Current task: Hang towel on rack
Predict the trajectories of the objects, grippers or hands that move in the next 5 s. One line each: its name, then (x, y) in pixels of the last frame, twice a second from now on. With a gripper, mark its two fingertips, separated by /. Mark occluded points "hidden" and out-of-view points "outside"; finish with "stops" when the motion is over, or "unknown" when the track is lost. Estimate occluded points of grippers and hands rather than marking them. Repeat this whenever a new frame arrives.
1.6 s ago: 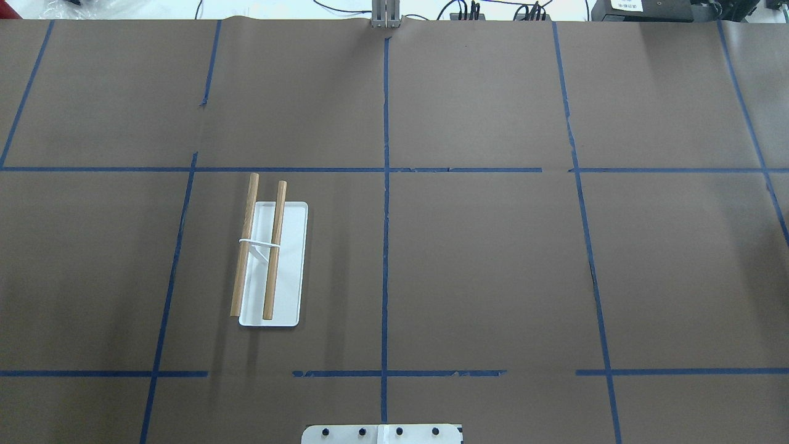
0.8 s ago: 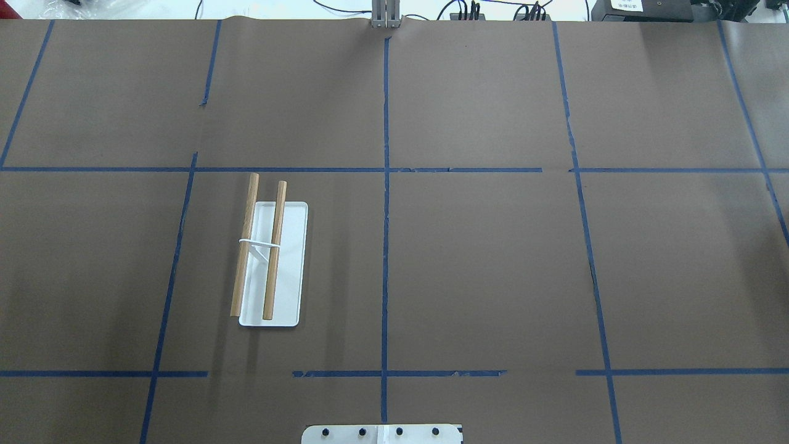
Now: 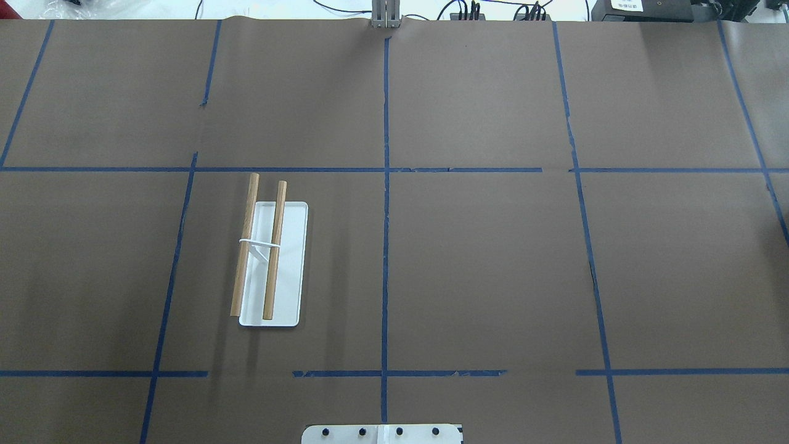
purple towel: hidden hidden hidden hidden (787, 123) (698, 106) (599, 87) (507, 75) (449, 110) (400, 137) (393, 142)
robot's left gripper: outside outside outside outside outside outside (16, 65)/(60, 72) (138, 61)/(172, 41) (244, 83)/(276, 55) (316, 111)/(351, 84) (342, 116)/(378, 91)
robot's right gripper: outside outside outside outside outside (716, 76)/(720, 74) (573, 72)/(578, 70) (499, 87)/(504, 84) (436, 126)/(441, 122) (404, 158)/(409, 154) (396, 169)/(401, 166)

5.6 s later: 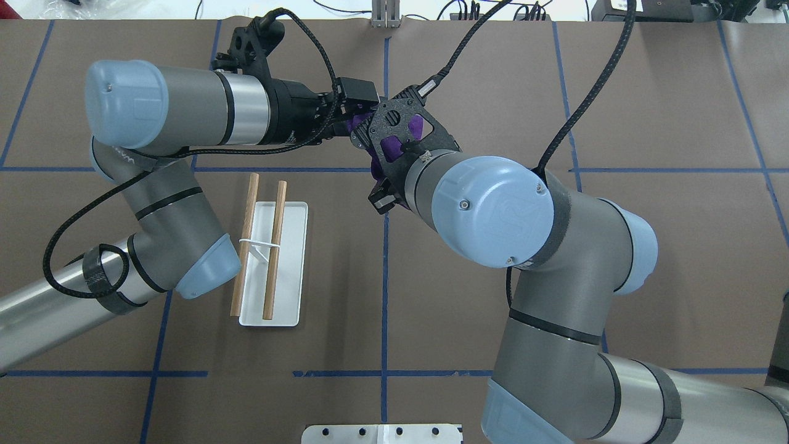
purple towel: (390, 148) (393, 153) (396, 159) (382, 166) (371, 174) (376, 182) (374, 168) (377, 187) (348, 212) (310, 225) (277, 233)
robot's left gripper: (361, 135)/(393, 115) (373, 142)/(394, 130) (384, 143)/(385, 143) (383, 144)/(384, 144) (380, 144)/(382, 143) (376, 139)/(378, 138) (371, 120)/(373, 119) (374, 135)/(376, 134) (343, 173)/(345, 172) (299, 189)/(301, 188) (242, 198)/(244, 197)
robot's right gripper: (397, 171)/(402, 167) (400, 173)/(405, 169) (401, 173)/(406, 169) (400, 176)/(408, 170) (389, 192)/(427, 162) (430, 210)/(477, 167) (526, 210)/(571, 164) (677, 179)/(726, 138) (781, 187)/outside outside outside

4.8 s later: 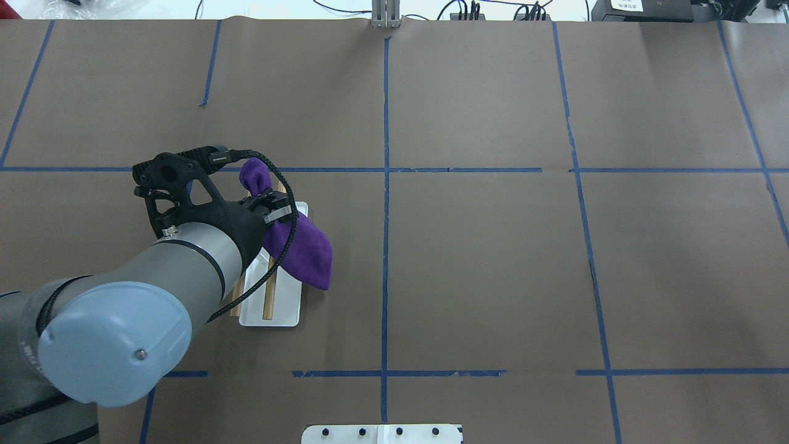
purple towel: (290, 232) (258, 235) (248, 235) (267, 242) stops
robot's left gripper: (267, 194)/(269, 193) (205, 200)/(207, 200) (181, 209)/(185, 208) (171, 212)/(214, 205) (123, 166)/(188, 168) (24, 103)/(93, 124) outside outside outside outside outside

